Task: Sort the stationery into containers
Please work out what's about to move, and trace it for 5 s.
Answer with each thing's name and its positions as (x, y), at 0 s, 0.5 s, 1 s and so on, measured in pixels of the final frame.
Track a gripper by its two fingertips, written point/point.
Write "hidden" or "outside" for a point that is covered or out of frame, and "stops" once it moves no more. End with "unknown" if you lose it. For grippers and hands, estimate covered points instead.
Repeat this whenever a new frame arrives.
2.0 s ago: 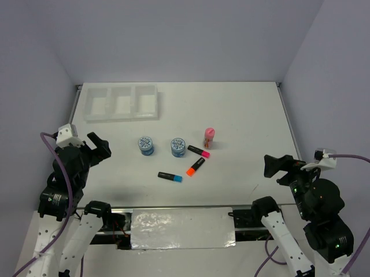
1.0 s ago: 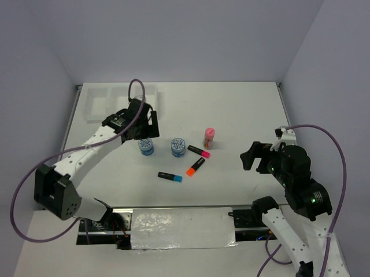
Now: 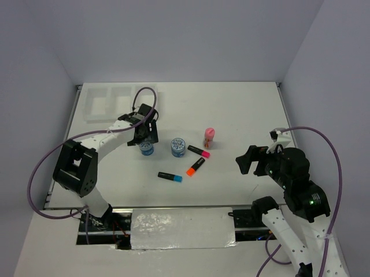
blue jar with patterned lid: (146, 146) (145, 147) (108, 105) (94, 98) (97, 95) (98, 95) (99, 97) stops
robot's left gripper: (135, 144)/(152, 142) (137, 145)/(151, 143) (100, 106)/(114, 99) (85, 101)/(96, 92) (88, 96)/(99, 89) (89, 96)/(100, 89) (86, 95)/(99, 85) (105, 85)/(123, 75) (157, 135)/(177, 138) (166, 140)/(185, 144) (168, 137)/(186, 140)
robot's right gripper: (237, 158)/(256, 156) (236, 157)/(256, 155) (236, 157)/(255, 156) (233, 159)/(253, 157) (232, 160)/(251, 157) (232, 160)/(251, 157) (231, 160)/(250, 157) (232, 158)/(252, 156) (244, 154)/(264, 154) (244, 155)/(264, 154) (241, 155)/(261, 154)

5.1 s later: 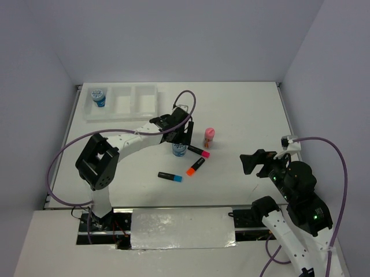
blue jar with patterned lid: (179, 147) (179, 147) (179, 147) (178, 147) (139, 123) (102, 101) (93, 99) (94, 102) (96, 104) (97, 106) (98, 107)
robot's left gripper: (168, 138)/(186, 141) (170, 140)/(188, 144) (172, 142)/(186, 145) (170, 146)/(184, 148) (150, 134)/(165, 134) (81, 95)/(92, 86) (86, 103)/(97, 94) (88, 105)/(98, 96) (89, 108)/(100, 100) (88, 110)/(100, 99) (89, 99)/(106, 87)
robot's right gripper: (241, 155)/(261, 154) (241, 155)/(261, 154) (240, 155)/(260, 154) (240, 155)/(260, 154) (240, 155)/(259, 154) (239, 156)/(258, 154) (238, 155)/(258, 153) (238, 155)/(257, 153) (238, 155)/(257, 153) (238, 155)/(257, 153) (222, 157)/(239, 154)

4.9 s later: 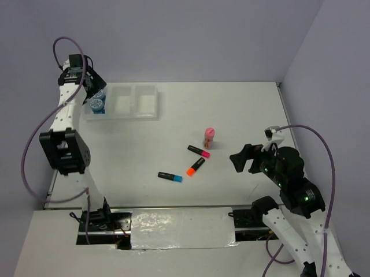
blue-capped black highlighter: (170, 177) (170, 177) (170, 177) (168, 176) (163, 180) hidden hidden hidden (143, 132) (116, 97) (113, 92)
robot's left gripper: (86, 101)/(101, 88) (94, 142)/(113, 133) (99, 145)/(118, 139) (102, 144)/(121, 138) (142, 138)/(153, 139) (152, 153)/(160, 153) (160, 155)/(163, 155) (162, 154)/(164, 154) (156, 146)/(159, 145) (112, 95)/(114, 93) (111, 94)/(114, 91)
robot's right gripper: (230, 156)/(249, 153) (181, 177)/(195, 166) (174, 182)/(182, 170) (174, 181)/(176, 176) (169, 184)/(170, 177) (172, 173)/(174, 166) (172, 162)/(175, 156) (172, 163)/(174, 157) (171, 165)/(184, 145) (193, 156)/(212, 142) (196, 164)/(214, 150)

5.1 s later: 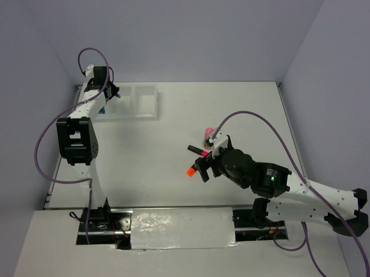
blue-capped black highlighter: (114, 92) (117, 104) stops
orange-capped black highlighter: (195, 167) (195, 167) (184, 157) (173, 146) (161, 136) (150, 126) (139, 115) (127, 105) (120, 98) (125, 105) (126, 106)
robot's left gripper: (111, 94)/(115, 90) (113, 107)/(125, 95) (105, 105)/(123, 96) (106, 140)/(125, 135) (115, 142)/(133, 138) (145, 150)/(156, 145) (159, 150)/(160, 149) (140, 121)/(142, 121) (115, 84)/(117, 83) (111, 88)/(125, 87) (105, 93)/(124, 87)
robot's right gripper: (196, 164)/(214, 150) (194, 160)/(212, 150) (192, 162)/(210, 163) (191, 165)/(200, 167) (175, 177)/(181, 176) (162, 165)/(168, 161) (156, 162)/(162, 158) (173, 156)/(191, 149) (195, 160)/(212, 153) (197, 157)/(216, 150) (189, 159)/(207, 150)

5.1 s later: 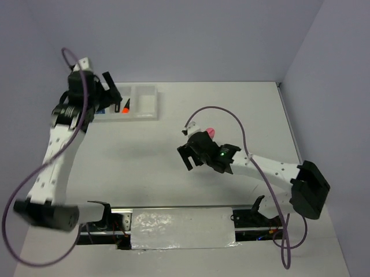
pink-capped black highlighter: hidden (198, 151) (195, 154) (185, 149) (172, 142) (159, 134) (147, 127) (138, 122) hidden (124, 104) (124, 104)
robot's left gripper: (98, 101)/(119, 94) (105, 142)/(124, 138) (106, 143)/(126, 140) (108, 143)/(127, 140) (137, 153)/(150, 148) (151, 148)/(158, 144) (154, 145)/(156, 145) (128, 91)/(130, 90) (116, 85)/(118, 85) (109, 88)/(124, 88) (101, 72)/(121, 65)
robot's right gripper: (187, 160)/(203, 150) (187, 159)/(200, 146) (188, 163)/(199, 150) (192, 161)/(197, 157) (170, 174)/(174, 170) (156, 166)/(161, 162) (147, 168)/(164, 155) (186, 157)/(205, 151) (201, 162)/(220, 156) (201, 166)/(221, 159) (207, 148)/(228, 146)

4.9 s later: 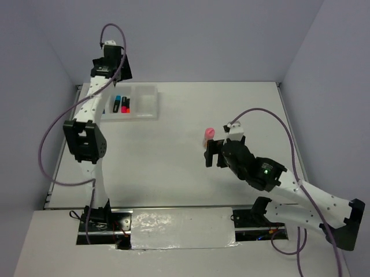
clear tube with pink cap: (209, 138) (208, 138) (206, 138) (203, 136) (196, 136) (195, 158) (196, 161) (198, 157) (176, 128) (144, 84) (145, 91)
robot's left gripper: (105, 78)/(124, 75) (110, 114)/(130, 111) (119, 130)/(137, 130) (126, 129)/(143, 129) (172, 136)/(183, 149) (185, 146)/(191, 164) (197, 159)/(198, 171) (198, 156)/(201, 166) (169, 124)/(179, 128) (139, 80)/(149, 79) (140, 90)/(149, 91)
robot's right gripper: (205, 153)/(226, 150) (204, 142)/(223, 139) (201, 134)/(210, 132) (200, 133)/(209, 131) (196, 133)/(203, 128) (198, 157)/(202, 151) (199, 159)/(202, 152) (196, 159)/(202, 148) (214, 135)/(232, 134) (220, 139)/(239, 136) (217, 142)/(236, 136)

